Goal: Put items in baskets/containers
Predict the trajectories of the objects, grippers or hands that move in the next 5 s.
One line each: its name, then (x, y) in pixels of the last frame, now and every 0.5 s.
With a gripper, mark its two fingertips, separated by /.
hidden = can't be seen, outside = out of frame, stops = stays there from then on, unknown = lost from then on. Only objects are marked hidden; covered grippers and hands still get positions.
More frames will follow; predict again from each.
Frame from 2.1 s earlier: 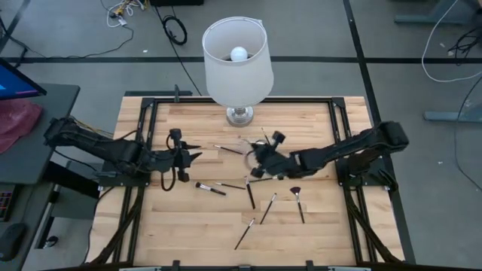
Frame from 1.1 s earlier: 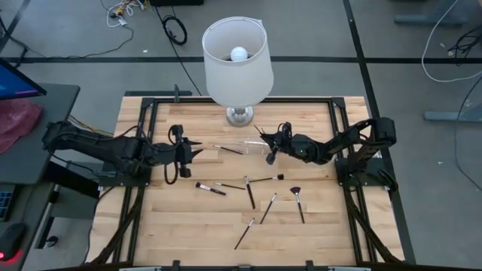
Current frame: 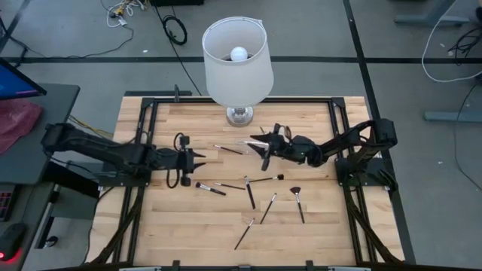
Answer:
robot's left gripper: (206, 156)/(206, 162) (211, 149)/(211, 154) (222, 146)/(222, 151) (221, 147)/(221, 152) (225, 144)/(225, 148) (228, 144)/(227, 149) (228, 147)/(226, 150) (229, 141)/(227, 146) (229, 144)/(225, 150) (223, 150)/(222, 152) (224, 160)/(224, 162)
robot's right gripper: (247, 144)/(250, 137) (233, 147)/(235, 138) (233, 147)/(235, 138) (234, 149)/(236, 140) stops

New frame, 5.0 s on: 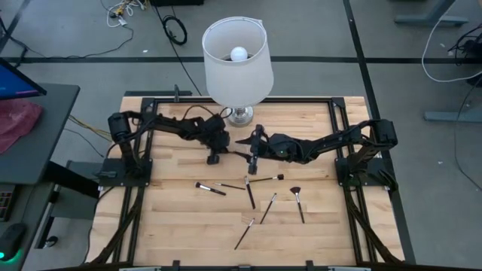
slim black makeup brush: (235, 153) (238, 162) (239, 172) (240, 174) (240, 175) (236, 173) (233, 171) stops
robot's left gripper: (224, 160)/(224, 162) (229, 170)/(228, 172) (231, 178)/(231, 180) (232, 181)/(231, 183) (232, 178)/(231, 181) (226, 171)/(225, 177) (227, 170)/(226, 176) (230, 170)/(229, 175) (230, 169)/(229, 175) (230, 167)/(229, 173) (228, 167)/(228, 171)
robot's right gripper: (233, 152)/(235, 143) (238, 168)/(238, 159) (240, 179)/(240, 171) (237, 178)/(238, 170) (241, 176)/(242, 173) (241, 174)/(241, 174) (236, 171)/(236, 171) stops

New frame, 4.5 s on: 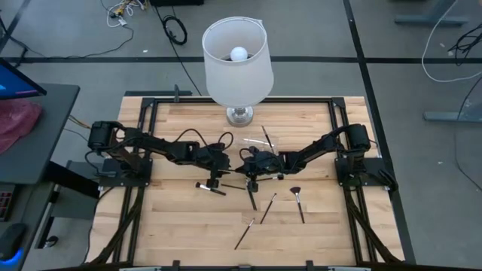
slim black makeup brush: (232, 170) (232, 170) (231, 170) (229, 162) (230, 140) (232, 131) (235, 131) (238, 133) (241, 136) stops
robot's left gripper: (230, 167)/(229, 173) (228, 167)/(228, 171) (228, 169)/(228, 170) (221, 163)/(221, 164) (220, 131)/(219, 132) (225, 125)/(225, 126) (230, 126)/(229, 126) (237, 131)/(233, 131) (225, 115)/(222, 119) (197, 147)/(198, 152) (215, 173)/(214, 178)
robot's right gripper: (236, 171)/(236, 171) (236, 171)/(236, 171) (235, 171)/(235, 170) (235, 170)/(236, 166) (237, 174)/(238, 169) (252, 172)/(253, 167) (264, 160)/(265, 155) (263, 161)/(264, 155) (263, 161)/(264, 155) (261, 160)/(262, 154) (258, 158)/(259, 152)

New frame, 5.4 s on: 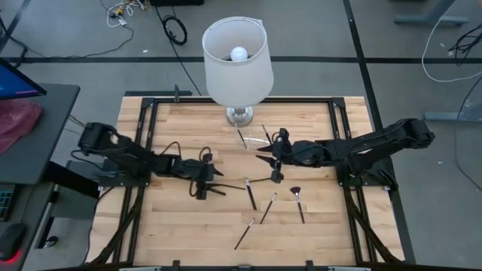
fine-tipped black makeup brush: (230, 186) (230, 186) (231, 184) (227, 176) (227, 173) (227, 171) (227, 170) (230, 168) (233, 166) (236, 163) (241, 155)
robot's left gripper: (224, 176)/(222, 185) (226, 179)/(225, 187) (226, 181)/(225, 182) (222, 174)/(222, 175) (225, 170)/(224, 171) (225, 168)/(225, 169) (226, 166)/(226, 167) (227, 161)/(226, 166) (225, 159)/(223, 167) (209, 154)/(210, 161) (213, 157)/(213, 163)
robot's right gripper: (256, 156)/(257, 150) (253, 155)/(254, 149) (252, 155)/(253, 150) (240, 160)/(240, 155) (228, 172)/(229, 167) (227, 172)/(228, 168) (228, 169)/(228, 169) (229, 169)/(229, 169) (229, 169)/(229, 168) (230, 162)/(230, 161) (248, 154)/(248, 153)

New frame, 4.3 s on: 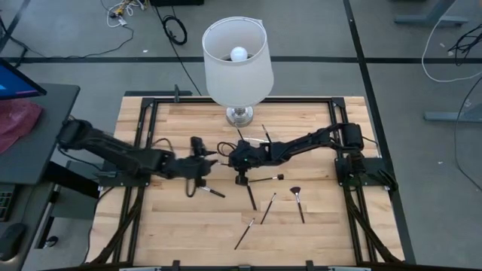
fine-tipped black makeup brush: (234, 166) (239, 158) (244, 151) (249, 143) (249, 144) (248, 144) (248, 145) (248, 146) (247, 145) (248, 141) (249, 134)
robot's left gripper: (217, 152)/(217, 160) (210, 160)/(210, 167) (220, 150)/(220, 157) (241, 141)/(241, 147) (247, 139)/(245, 149) (247, 138)/(245, 147) (247, 139)/(246, 146) (246, 144)/(246, 146) (246, 148)/(245, 148) (246, 135)/(246, 136) (249, 132)/(250, 133)
robot's right gripper: (229, 166)/(229, 166) (240, 157)/(240, 156) (255, 144)/(255, 144) (252, 144)/(252, 144) (252, 144)/(252, 144) (252, 148)/(252, 148) (251, 149)/(251, 148) (251, 149)/(251, 148) (251, 149)/(252, 145) (261, 140)/(265, 131) (264, 143)/(267, 135)

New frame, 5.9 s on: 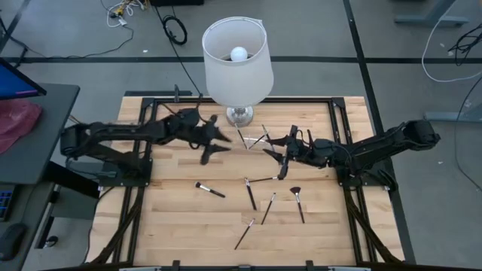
slim black makeup brush: (268, 209) (268, 209) (268, 209) (266, 208) (258, 200) (248, 183) (244, 173) (243, 169) (243, 165) (245, 153) (247, 140)
slim black makeup brush: (245, 233) (245, 233) (245, 233) (243, 232) (238, 236) (233, 247) (231, 256) (231, 262) stops
slim black makeup brush: (250, 194) (250, 194) (250, 194) (250, 194) (245, 190) (233, 183) (226, 181) stops
slim black makeup brush: (252, 193) (252, 193) (252, 193) (252, 193) (248, 189) (240, 183) (235, 182) stops
robot's left gripper: (232, 142)/(231, 149) (224, 180)/(221, 187) (224, 181)/(221, 188) (226, 180)/(223, 187) (227, 179)/(224, 186) (237, 174)/(236, 180) (246, 168)/(246, 175) (246, 168)/(245, 175) (245, 169)/(245, 170) (245, 159)/(245, 160) (246, 141)/(246, 141)
robot's right gripper: (263, 149)/(265, 141) (260, 180)/(258, 172) (267, 213)/(263, 206) (271, 207)/(267, 202) (261, 201)/(261, 200) (257, 184)/(257, 184) (253, 172)/(253, 172) (251, 170)/(251, 170) (250, 170)/(250, 169) (248, 165)/(247, 159) (286, 150)/(289, 145)

